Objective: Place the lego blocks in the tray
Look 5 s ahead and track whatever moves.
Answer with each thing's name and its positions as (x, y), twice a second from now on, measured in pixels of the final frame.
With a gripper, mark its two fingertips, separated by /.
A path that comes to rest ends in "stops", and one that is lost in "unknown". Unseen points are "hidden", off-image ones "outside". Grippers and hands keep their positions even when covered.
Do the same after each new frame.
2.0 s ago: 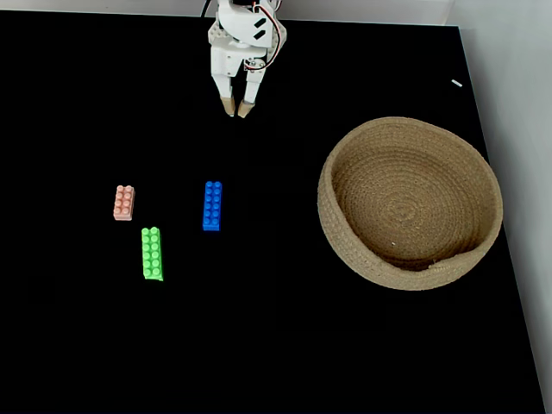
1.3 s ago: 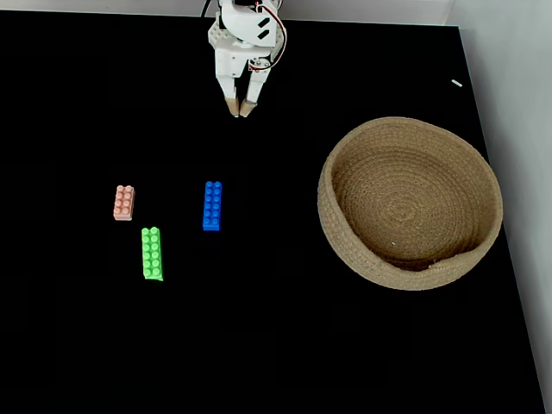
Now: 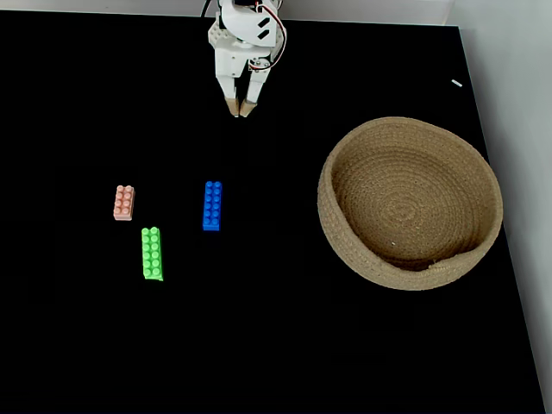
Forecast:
blue lego block: (212, 206) (212, 206) (212, 206) (212, 206) (212, 206) (211, 207) (210, 208) (224, 203) (299, 179) (381, 168) (386, 190)
white robot gripper: (236, 116)/(242, 116) (238, 117)/(249, 117) (228, 123)/(251, 126) (199, 148)/(241, 155) (197, 174)/(238, 179) (197, 189)/(231, 193) (198, 203)/(225, 207) (212, 203)/(238, 206) (286, 181)/(314, 180) (348, 164)/(384, 159) (306, 170)/(360, 162)

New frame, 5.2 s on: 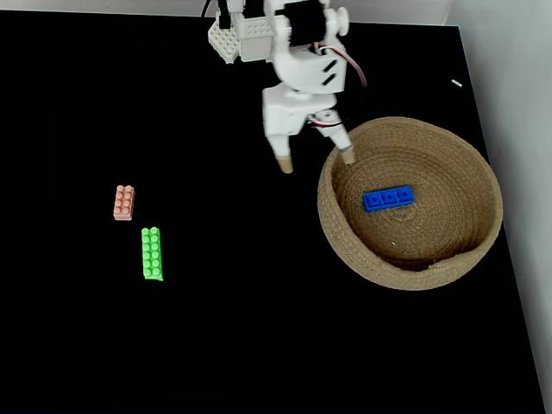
green lego block: (152, 254) (152, 254) (152, 254) (152, 254) (152, 254) (152, 254) (146, 255) (153, 249) (189, 229) (351, 169) (378, 176)
white robot gripper: (289, 173)/(350, 164) (210, 195)/(273, 191) (132, 218)/(196, 218) (124, 232)/(188, 229) (126, 246)/(187, 241) (133, 257)/(186, 254) (128, 260)/(167, 261) (139, 253)/(166, 257) (174, 235)/(204, 238) (336, 180)/(365, 171) (372, 166)/(420, 144)

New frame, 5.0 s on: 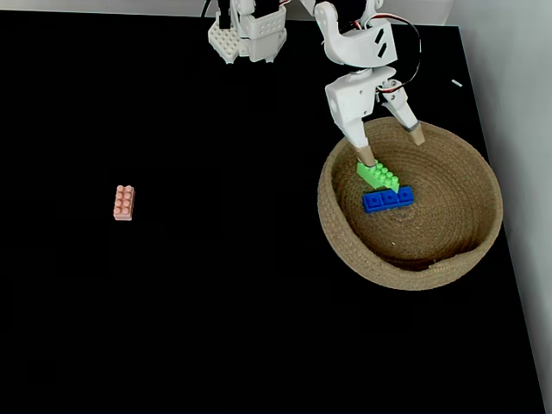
pink lego block: (124, 203) (124, 203) (124, 203) (124, 203) (125, 203) (126, 203) (122, 204) (116, 204) (162, 204) (272, 199) (369, 192)
white robot gripper: (372, 166)/(420, 144) (248, 168)/(310, 159) (121, 144)/(179, 156) (104, 169)/(162, 180) (101, 187)/(157, 195) (109, 199)/(161, 206) (106, 206)/(145, 214) (102, 208)/(128, 216) (149, 209)/(175, 215) (259, 207)/(288, 205) (367, 184)/(408, 161)

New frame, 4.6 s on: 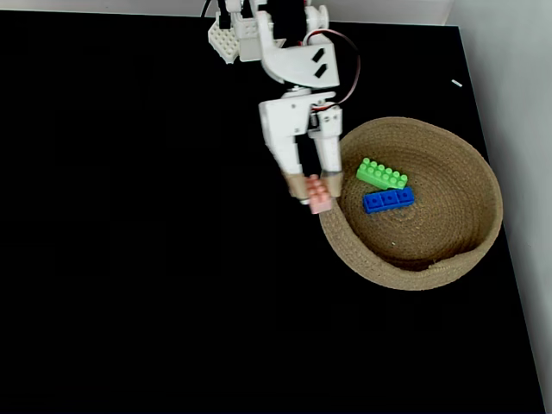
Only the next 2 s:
pink lego block: (317, 194) (382, 191) stops
white robot gripper: (305, 203)/(334, 198) (382, 179)/(426, 152) (249, 179)/(305, 173) (243, 153)/(278, 150) (236, 127)/(251, 126)

